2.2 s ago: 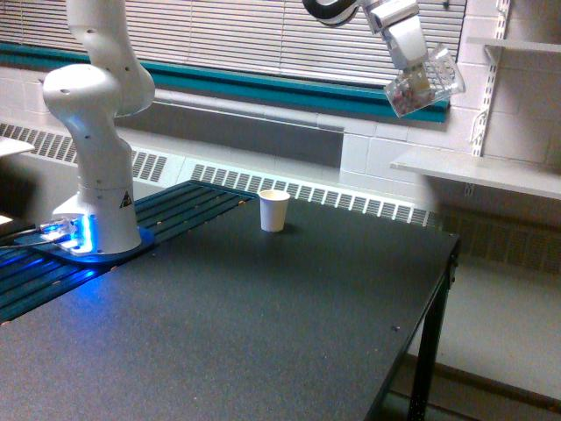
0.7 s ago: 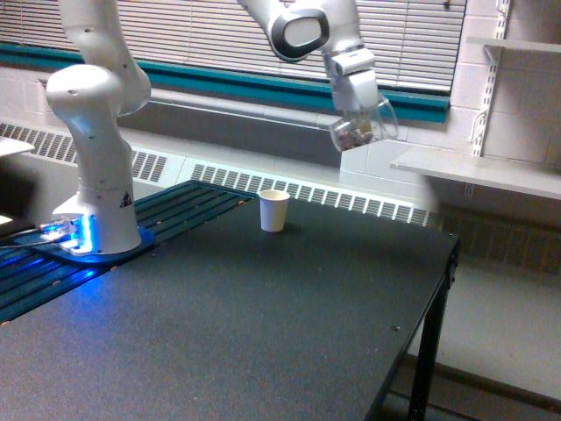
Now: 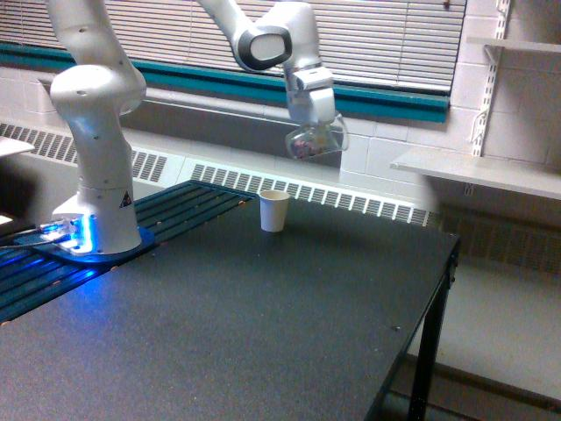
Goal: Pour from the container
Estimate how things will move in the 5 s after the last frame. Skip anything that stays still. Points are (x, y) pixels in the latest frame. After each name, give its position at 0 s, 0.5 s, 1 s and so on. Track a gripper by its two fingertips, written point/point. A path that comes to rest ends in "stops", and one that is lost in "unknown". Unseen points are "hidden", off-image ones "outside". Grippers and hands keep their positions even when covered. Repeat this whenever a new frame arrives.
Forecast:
clear plastic cup: (318, 138) (294, 142) (273, 148) (258, 153) (251, 157) (249, 164) (248, 169) (249, 172) (250, 175) stops
small colourful pieces: (306, 148) (281, 151) (261, 157) (245, 162) (238, 165) (235, 171) (234, 175) (235, 178) (237, 181) stops
gripper: (317, 142)/(316, 142) (292, 146)/(290, 146) (272, 151)/(270, 150) (256, 157)/(255, 157) (249, 161)/(248, 160) (247, 167)/(246, 166) (246, 172)/(245, 171) (247, 174)/(246, 173) (249, 177)/(247, 176) stops

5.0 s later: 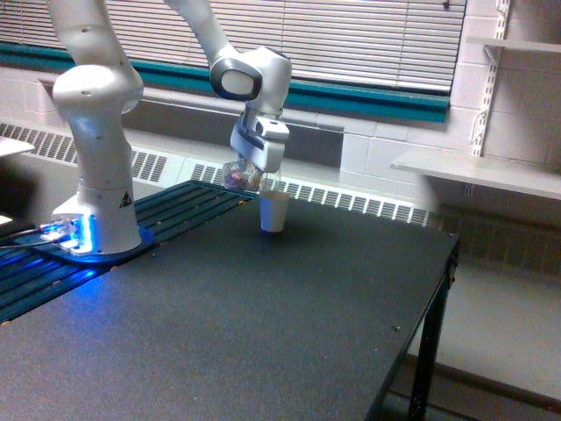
small colourful pieces: (239, 181) (241, 181) (245, 182) (247, 183) (251, 184) (259, 186) hidden hidden hidden hidden hidden

